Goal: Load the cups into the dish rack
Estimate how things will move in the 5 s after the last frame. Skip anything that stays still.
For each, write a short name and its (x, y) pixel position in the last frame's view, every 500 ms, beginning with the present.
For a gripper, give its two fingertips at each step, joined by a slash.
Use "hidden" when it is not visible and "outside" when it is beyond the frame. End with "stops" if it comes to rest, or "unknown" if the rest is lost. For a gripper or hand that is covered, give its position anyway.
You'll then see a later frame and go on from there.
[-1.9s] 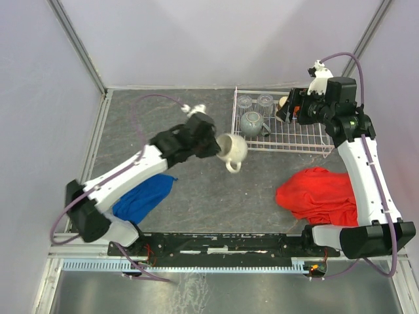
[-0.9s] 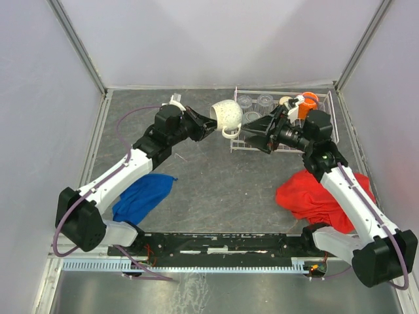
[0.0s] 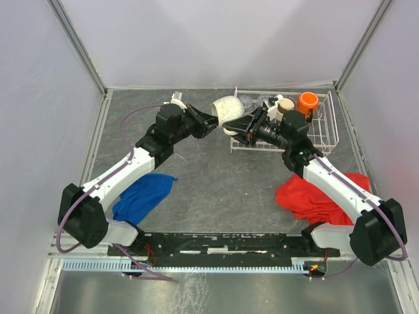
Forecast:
speckled cream mug: (228, 112) (228, 111) (261, 107) (275, 110) (284, 112) (283, 117) (283, 121) stops
robot's left gripper: (222, 120)/(223, 119) (223, 119)/(223, 118) (211, 121)/(216, 112) (199, 128)/(204, 119) (194, 132)/(199, 123) (194, 134)/(199, 124) (195, 136)/(200, 126) (196, 137)/(201, 128) (196, 137)/(201, 128) (193, 140)/(200, 131) (182, 146)/(191, 139)
robot's right gripper: (224, 125)/(225, 130) (224, 126)/(224, 129) (260, 119)/(262, 121) (278, 128)/(281, 127) (293, 127)/(296, 125) (295, 128)/(298, 125) (292, 133)/(295, 131) (289, 138)/(292, 135) (286, 137)/(292, 131) (287, 132)/(298, 122) (304, 113)/(304, 113)

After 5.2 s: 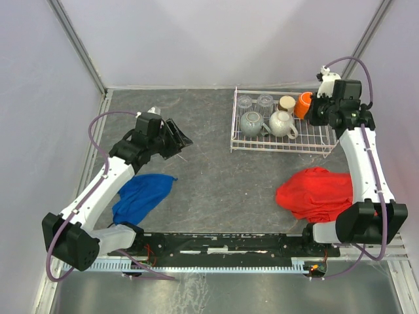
speckled cream mug: (282, 124) (282, 124) (282, 124) (281, 119) (281, 114) stops
white wire dish rack: (284, 122) (284, 122) (284, 122) (284, 118) (284, 113) stops
small cream and brown cup: (286, 106) (286, 106) (286, 106) (285, 102) (285, 97) stops
orange mug: (306, 105) (306, 105) (306, 105) (305, 101) (304, 96) stops
robot's left gripper: (181, 149)/(192, 142) (182, 146)/(194, 138) (181, 142)/(193, 135) (182, 141)/(194, 133) (181, 138)/(194, 131) (155, 133)/(174, 122) (138, 157)/(160, 154) (136, 155)/(158, 153) (135, 157)/(156, 156) (135, 153)/(156, 152) (132, 151)/(153, 148)
robot's right gripper: (306, 117)/(306, 117) (288, 162)/(288, 162) (284, 154)/(284, 154) (285, 152)/(285, 152) (286, 144)/(286, 144) (294, 128)/(294, 128) (293, 134)/(319, 134) (301, 148)/(326, 150) (288, 167)/(310, 166) (289, 153)/(310, 154) (288, 152)/(309, 153)

